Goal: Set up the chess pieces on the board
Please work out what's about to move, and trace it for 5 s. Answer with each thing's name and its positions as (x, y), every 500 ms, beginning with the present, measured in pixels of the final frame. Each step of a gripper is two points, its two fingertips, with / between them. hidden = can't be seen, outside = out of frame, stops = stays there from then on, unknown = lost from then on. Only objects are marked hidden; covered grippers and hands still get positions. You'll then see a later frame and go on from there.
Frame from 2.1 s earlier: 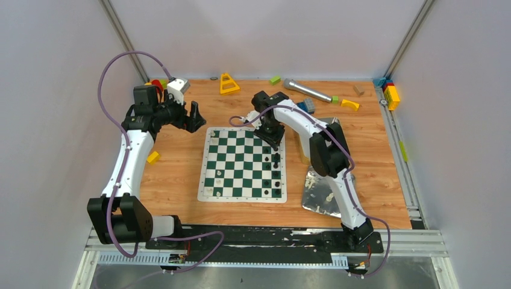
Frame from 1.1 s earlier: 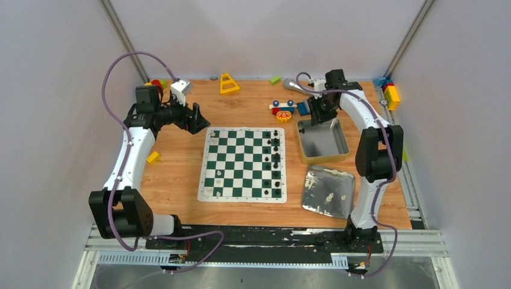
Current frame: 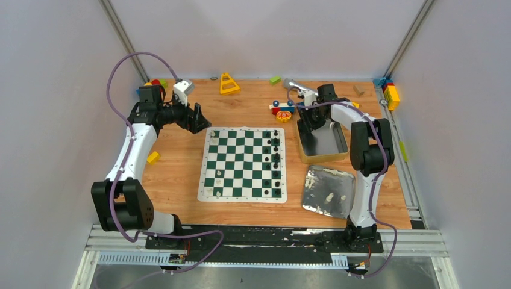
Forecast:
robot's left gripper: (196, 114)/(210, 123) (196, 115)/(210, 124) (197, 115)/(211, 124) (201, 110)/(214, 120) (243, 109)/(250, 122) (265, 120)/(266, 132) (270, 123)/(270, 134) (272, 125)/(272, 132) (273, 128)/(273, 128) (269, 128)/(269, 128) (266, 152)/(266, 152)
robot's right gripper: (303, 132)/(308, 129) (301, 129)/(303, 128) (304, 130)/(304, 130) (308, 130)/(309, 130) (288, 123)/(289, 123) (274, 129)/(274, 129) (274, 129)/(274, 129) (274, 129)/(274, 129) (274, 130)/(274, 129) (279, 131)/(282, 128) (302, 130)/(306, 128)

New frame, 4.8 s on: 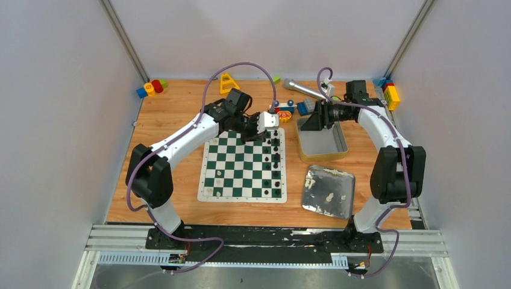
robot's left gripper: (264, 141)/(264, 141) (267, 168)/(267, 168) (266, 176)/(266, 176) (269, 172)/(269, 172) (267, 174)/(267, 174) (267, 173)/(267, 176) (268, 171)/(268, 175) (261, 146)/(263, 153) (196, 104)/(213, 118) (158, 114)/(181, 120) (148, 125)/(173, 127)
robot's right gripper: (300, 129)/(305, 127) (303, 135)/(308, 134) (310, 133)/(315, 132) (310, 133)/(315, 132) (310, 133)/(315, 132) (310, 133)/(315, 132) (310, 133)/(315, 132) (311, 133)/(317, 131) (317, 122)/(328, 118) (327, 113)/(345, 108) (333, 131)/(354, 127)

